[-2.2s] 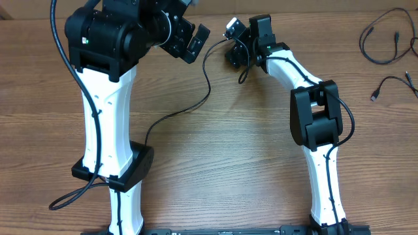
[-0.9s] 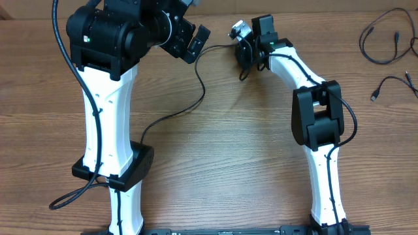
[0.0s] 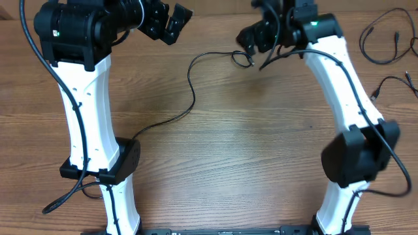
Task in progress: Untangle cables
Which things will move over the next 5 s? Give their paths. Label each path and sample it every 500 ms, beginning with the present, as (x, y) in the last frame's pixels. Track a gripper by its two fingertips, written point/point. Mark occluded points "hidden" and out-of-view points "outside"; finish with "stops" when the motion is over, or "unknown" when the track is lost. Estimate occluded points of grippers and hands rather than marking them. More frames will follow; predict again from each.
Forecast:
long black cable: (172, 119) (172, 119) (172, 119) (172, 119) (171, 119) (171, 119) (170, 119) (168, 118) (167, 112) (171, 102) (175, 98)
robot's left gripper: outside/(191, 15) (157, 1)/(192, 23) (157, 9)/(192, 31) (157, 9)/(192, 31) (156, 9)/(191, 31) (155, 9)/(190, 31) (155, 9)/(190, 31) (155, 9)/(190, 31) (162, 1)/(196, 24) outside/(203, 27) (191, 7)/(207, 37)
robot's right gripper: (237, 43)/(262, 29) (222, 80)/(245, 75) (219, 70)/(241, 62) (220, 77)/(241, 66) (220, 74)/(240, 61) (220, 56)/(242, 42) (228, 72)/(240, 65) (246, 92)/(246, 92) (241, 59)/(241, 59) (256, 10)/(256, 9) (257, 10)/(257, 10)

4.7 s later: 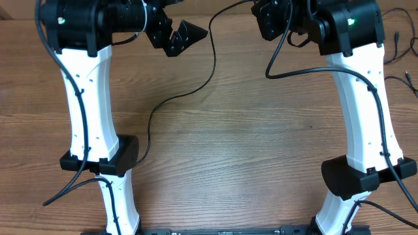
long black cable: (174, 97) (176, 98) (177, 100) (169, 105) (149, 112) (151, 113) (158, 113) (161, 114) (188, 90) (190, 81) (186, 78)
robot's left gripper: (186, 1)/(206, 34) (194, 5)/(210, 35) (221, 14)/(221, 14) (181, 28)/(181, 28) (153, 32)/(153, 32) (187, 34)/(187, 34) (186, 35)/(186, 35) (190, 41)/(190, 41) (188, 44)/(188, 44) (188, 46)/(188, 46) (190, 26)/(190, 26)
robot's right gripper: (256, 11)/(256, 11) (258, 9)/(258, 9) (257, 13)/(257, 13) (291, 3)/(291, 3) outside (271, 16)/(273, 14) (233, 33)/(248, 20) (228, 36)/(228, 36) outside (306, 28)/(323, 27) (277, 22)/(304, 13)

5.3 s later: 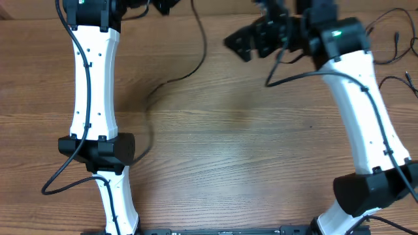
long black cable: (183, 76) (208, 73) (271, 57) (368, 81) (409, 122) (411, 151) (406, 143) (406, 144) (408, 150) (409, 152) (410, 153)
robot's left gripper: outside outside outside (207, 3)/(237, 26) outside/(232, 16) (196, 1)/(228, 24) (194, 7)/(226, 29) (194, 6)/(227, 28) (194, 5)/(227, 27) outside/(231, 8) outside
robot's right gripper: (223, 44)/(248, 26) (226, 35)/(228, 34) outside outside outside outside outside outside outside outside outside

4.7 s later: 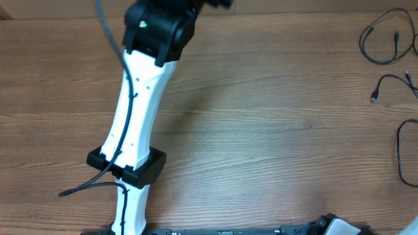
robot's left gripper: outside outside outside outside/(80, 13) outside/(85, 19) outside/(89, 19) (31, 2)/(110, 15) outside/(115, 14) (41, 2)/(116, 18) (42, 4)/(117, 20) (46, 11)/(118, 28)
robot's right gripper: outside outside outside (371, 214)/outside (302, 144)/(338, 137) (295, 149)/(326, 148) (303, 129)/(338, 127) (296, 135)/(328, 132) (295, 136)/(327, 133) (299, 133)/(333, 129) (299, 133)/(333, 129)

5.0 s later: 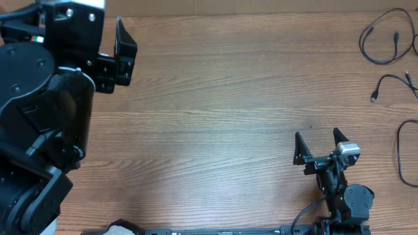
robot's left gripper: (46, 11)/(118, 28) outside/(118, 6) outside (29, 55)/(109, 63) (97, 118)/(143, 120) (117, 132)/(153, 138) (118, 135)/(154, 141) (118, 135)/(154, 141) (113, 138)/(149, 138) (107, 140)/(142, 136) (107, 140)/(142, 136)

